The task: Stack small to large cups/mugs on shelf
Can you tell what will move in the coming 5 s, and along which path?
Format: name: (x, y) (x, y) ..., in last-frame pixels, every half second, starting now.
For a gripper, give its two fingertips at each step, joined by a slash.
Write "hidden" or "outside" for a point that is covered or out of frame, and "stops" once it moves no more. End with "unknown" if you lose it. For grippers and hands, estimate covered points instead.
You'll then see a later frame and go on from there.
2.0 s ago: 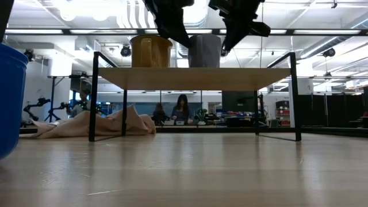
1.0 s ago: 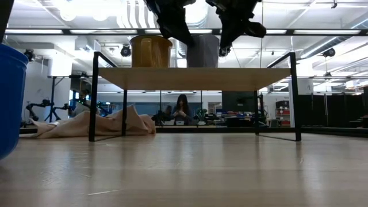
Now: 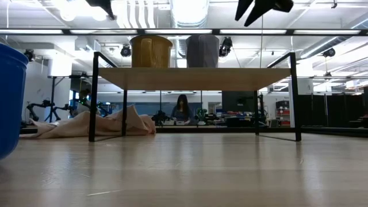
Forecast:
blue mug: (0, 102) (0, 102) (0, 102) (0, 102) (0, 93) (27, 67) (96, 34) (155, 27) (188, 65) (197, 95) (196, 101)
robot's left gripper: (116, 17)/(115, 13) (48, 41)/(49, 34) (5, 34)/(2, 21) outside outside (31, 45)/(30, 45) outside (168, 17)/(168, 17) (185, 71)/(185, 71) (200, 85)/(200, 85) (199, 93)/(199, 93)
robot's right gripper: (237, 21)/(245, 26) (241, 11)/(250, 18) (240, 14)/(250, 21) (248, 12)/(258, 19) (250, 10)/(259, 17) (265, 4)/(275, 12) (293, 2)/(303, 8) outside/(299, 5) outside stops

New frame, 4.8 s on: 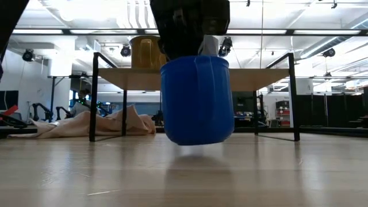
blue mug: (197, 100) (195, 103) (194, 107) (193, 110) (193, 110) (193, 110) (191, 110) (182, 110) (183, 87) (191, 47) (199, 8)
robot's left gripper: (199, 91)/(199, 91) (197, 94)/(197, 94) (193, 95)/(193, 95) (196, 94)/(197, 92) outside outside outside outside outside outside outside
robot's right gripper: outside/(319, 0) outside/(319, 0) outside/(320, 0) outside/(320, 0) outside (284, 27)/(299, 36) (216, 42)/(238, 54) (211, 76)/(232, 81) (203, 78)/(219, 82) (215, 75)/(215, 75) outside

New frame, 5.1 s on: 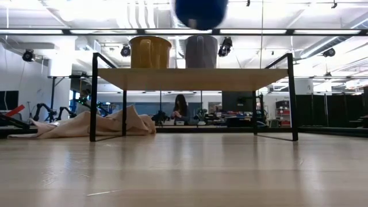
blue mug: (201, 0) (238, 23) (255, 43) (249, 54) (246, 55) stops
robot's left gripper: outside outside outside outside outside outside outside outside outside outside (82, 4)/outside
robot's right gripper: outside (281, 7)/(281, 7) (267, 33)/(267, 33) (260, 47)/(260, 47) (257, 50)/(257, 50) (253, 44)/(257, 45) (247, 13)/(254, 17) outside outside outside outside

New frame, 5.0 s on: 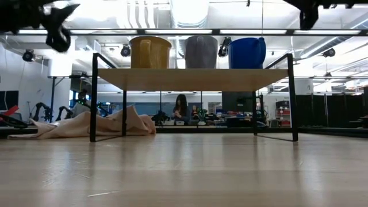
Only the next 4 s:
robot's left gripper: (82, 4)/outside (85, 43)/(81, 36) (86, 56)/(81, 53) (86, 65)/(82, 62) stops
robot's right gripper: outside (290, 17)/(287, 22) (287, 54)/(286, 56) stops

